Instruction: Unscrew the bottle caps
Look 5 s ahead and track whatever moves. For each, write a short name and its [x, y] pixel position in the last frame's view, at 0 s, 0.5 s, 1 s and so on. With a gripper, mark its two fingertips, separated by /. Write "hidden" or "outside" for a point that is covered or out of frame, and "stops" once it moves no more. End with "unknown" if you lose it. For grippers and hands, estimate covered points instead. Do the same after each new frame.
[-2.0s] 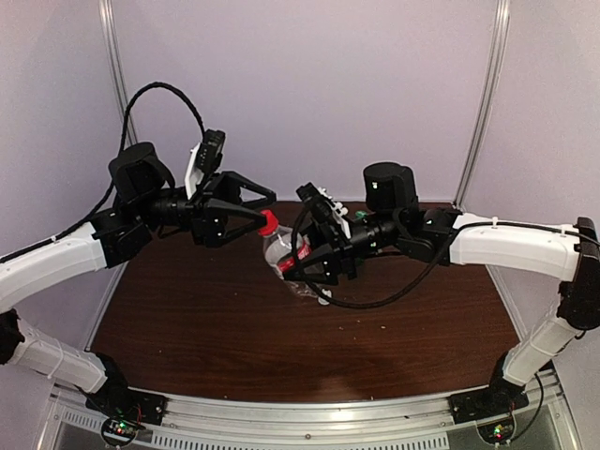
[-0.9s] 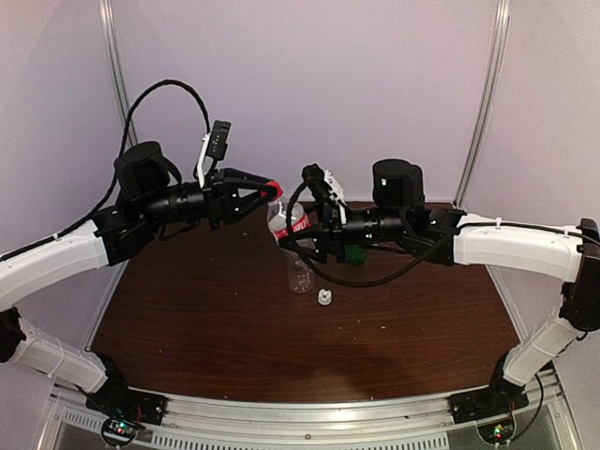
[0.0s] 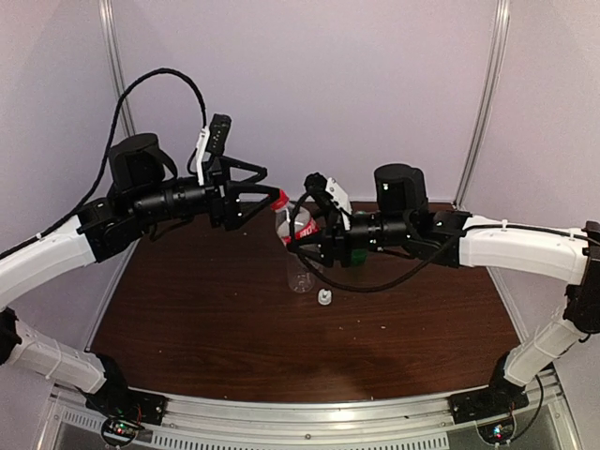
clear bottle with red label: [301, 234] [300, 257] [299, 258] [300, 248] [303, 226] [314, 218] [306, 243] [301, 260] [301, 260] [299, 250] [303, 225]
red bottle cap: [278, 198] [277, 219] [277, 218] [279, 208] [282, 188] [294, 181] [283, 205] [278, 221] [276, 221] [276, 211] [278, 188]
robot's left gripper: [266, 173]/[279, 194] [285, 192]/[274, 226] [285, 207]/[275, 225] [285, 201]/[281, 212] [280, 184]/[286, 186] [272, 181]/[289, 186] [275, 178]/[281, 201] [288, 199]/[277, 224] [288, 210]/[280, 224] [287, 203]/[283, 213] [282, 180]/[289, 182]
robot's right gripper: [288, 247]/[294, 229] [295, 273]/[287, 254] [296, 272]/[285, 255] [293, 261]/[287, 244] [290, 235]/[299, 220] [298, 227]/[309, 212] [294, 256]/[296, 239] [296, 274]/[287, 258] [296, 274]/[286, 259] [292, 263]/[287, 247] [288, 233]/[299, 217]

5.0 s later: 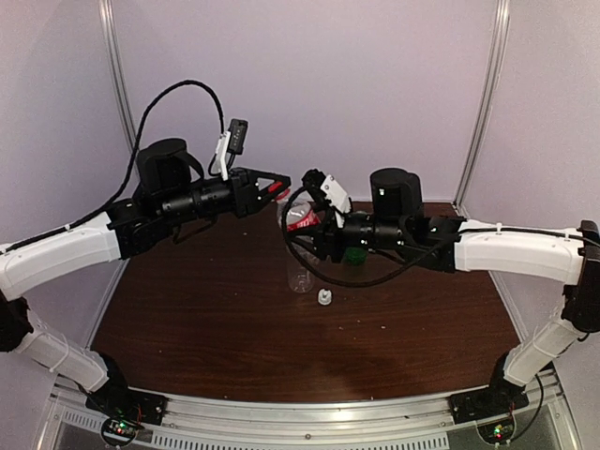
clear bottle with red label: [303, 225] [310, 219] [299, 246] [298, 253] [298, 241] [306, 222] [309, 230] [304, 250] [303, 255] [304, 245] [305, 223]
red bottle cap: [278, 188] [290, 184] [276, 209] [274, 215] [276, 202] [284, 185] [287, 192] [279, 213] [277, 217] [280, 206] [281, 184]
robot's left gripper: [282, 180]/[289, 182] [272, 179]/[289, 187] [275, 185]/[269, 211] [282, 204]/[271, 223] [281, 197]/[278, 206] [282, 180]/[292, 182] [270, 172]/[288, 191] [287, 198]/[279, 235] [294, 214]/[285, 237] [294, 210]/[291, 222] [288, 180]/[295, 183]
robot's right gripper: [288, 233]/[299, 217] [295, 231]/[307, 214] [290, 261]/[289, 240] [293, 271]/[285, 252] [288, 256]/[286, 238] [291, 229]/[305, 212] [293, 241]/[304, 219] [296, 268]/[290, 244] [298, 276]/[288, 255] [297, 270]/[290, 250] [291, 233]/[301, 215]

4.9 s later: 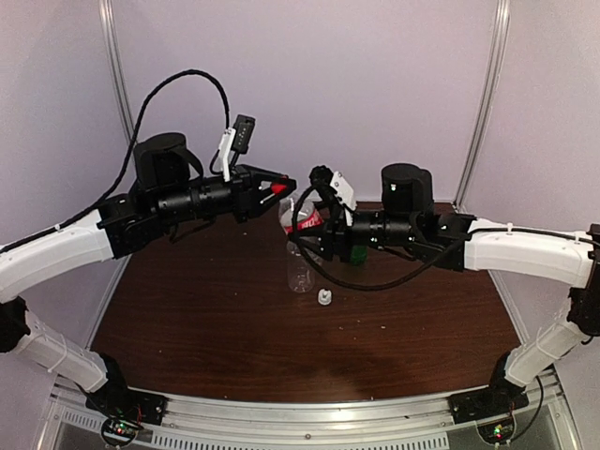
clear bottle with red label: [304, 224] [315, 218] [305, 247] [301, 252] [301, 237] [305, 226] [309, 227] [305, 247] [303, 261] [303, 254] [308, 240]
red bottle cap: [279, 185] [293, 180] [281, 210] [275, 214] [276, 198] [281, 188] [285, 189] [279, 210] [276, 221] [278, 213] [270, 200]
robot's left gripper: [288, 180]/[294, 184] [277, 174]/[294, 182] [272, 174]/[276, 206] [289, 209]/[283, 228] [288, 200]/[287, 210] [287, 180]/[294, 182] [281, 178]/[299, 185] [274, 173]/[275, 204] [292, 208]/[281, 231] [290, 211]/[284, 223] [284, 182]/[288, 186]
robot's right gripper: [291, 235]/[300, 216] [297, 229]/[308, 211] [294, 263]/[294, 239] [295, 273]/[287, 251] [292, 260]/[289, 239] [290, 233]/[303, 214] [294, 237]/[306, 217] [297, 265]/[297, 240] [295, 283]/[284, 263] [297, 275]/[286, 255] [293, 240]/[299, 221]

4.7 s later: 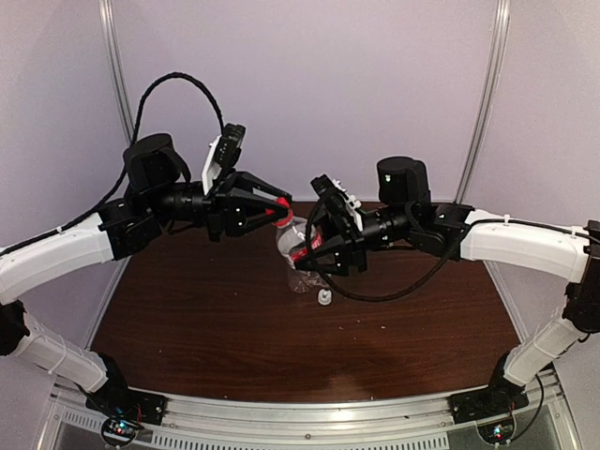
clear bottle with red label: [303, 248] [310, 236] [318, 223] [333, 215] [343, 211] [343, 218] [340, 226] [323, 248] [310, 259] [302, 263] [294, 266]
red bottle cap: [278, 207] [266, 196] [253, 184] [237, 233] [234, 283] [241, 305] [244, 311] stops
robot's left gripper: [291, 202]/[287, 212] [280, 185]/[286, 188] [258, 176]/[267, 177] [230, 226]/[240, 228] [231, 283]/[242, 286] [237, 298]/[248, 302] [237, 278]/[254, 284] [252, 227]/[264, 244] [280, 225]/[283, 242] [291, 236]/[292, 244] [283, 234]/[285, 239]
robot's right gripper: [296, 263]/[290, 243] [294, 240]/[302, 221] [306, 234]/[319, 218] [324, 220]/[338, 206] [328, 220]/[341, 206] [329, 227]/[342, 214] [328, 235]/[340, 222] [314, 264]/[320, 246] [294, 276]/[296, 257] [292, 282]/[294, 263] [292, 282]/[301, 249]

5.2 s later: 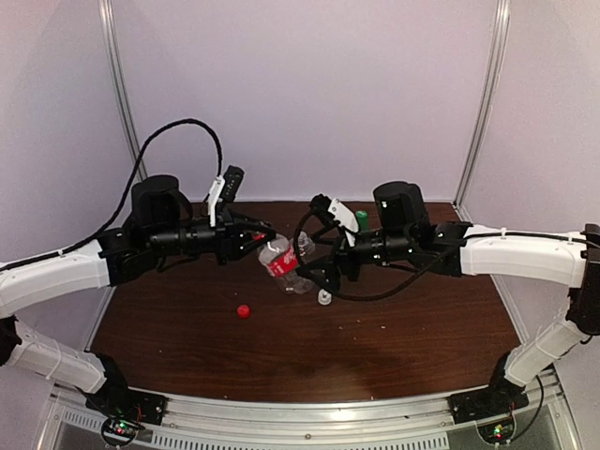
clear bottle with red label: [281, 259] [249, 255] [246, 263] [247, 268] stops
green plastic bottle: [358, 241] [358, 241] [358, 241] [358, 241] [358, 241] [358, 241] [358, 241] [369, 228] [364, 221] [335, 232] [306, 243]
green bottle cap: [361, 215] hidden hidden hidden hidden hidden hidden hidden hidden hidden [314, 204]
robot's left gripper: [270, 228]/[274, 233] [234, 222]/[243, 225] [242, 239]/[251, 243] [244, 245]/[253, 248] [237, 243]/[257, 251] [227, 227]/[255, 236] [220, 216]/[252, 227] [214, 203]/[248, 213] [236, 200]/[261, 215] [285, 216]/[296, 244] [302, 235]/[309, 264]
robot's right gripper: [298, 272]/[313, 240] [335, 220]/[365, 204] [342, 220]/[374, 208] [347, 218]/[377, 208] [347, 217]/[375, 208] [347, 219]/[368, 212] [352, 220]/[363, 216] [361, 213]/[371, 210] [365, 193]/[373, 189] [326, 214]/[327, 207] [305, 216]/[304, 209]

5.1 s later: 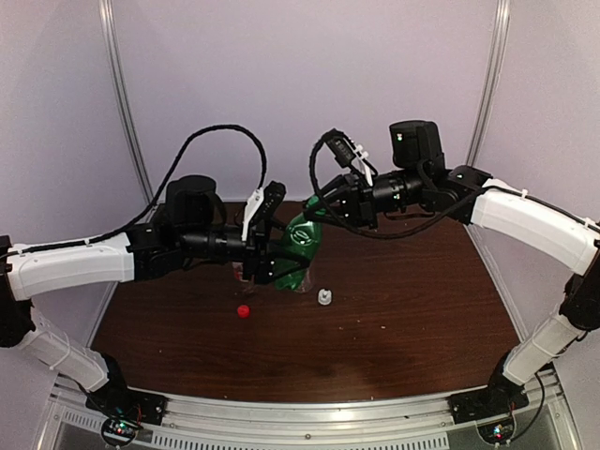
green plastic bottle: [298, 247] [298, 237] [297, 232] [296, 232] [296, 238] [295, 255] [295, 250] [292, 234] [290, 233] [290, 233] [291, 238]
green bottle cap: [314, 204] [313, 193] [311, 186] [309, 187] [310, 193] [310, 209] [310, 206] [303, 189] [299, 189] [300, 190] [303, 193]
robot's left gripper: [303, 239]/[308, 263] [301, 237]/[307, 255] [298, 229]/[307, 245] [297, 228]/[306, 244] [296, 230]/[306, 245] [305, 254]/[302, 272] [304, 249]/[302, 268] [294, 233]/[302, 248] [291, 230]/[300, 244] [290, 230]/[299, 244] [296, 238]/[301, 255]
robot's right gripper: [305, 216]/[304, 209] [301, 198]/[309, 188] [304, 180]/[315, 178] [299, 185]/[306, 184] [299, 188]/[303, 187] [307, 213]/[300, 206] [315, 193]/[305, 182] [296, 182]/[310, 178] [292, 193]/[301, 190] [293, 189]/[299, 187] [300, 199]/[300, 193]

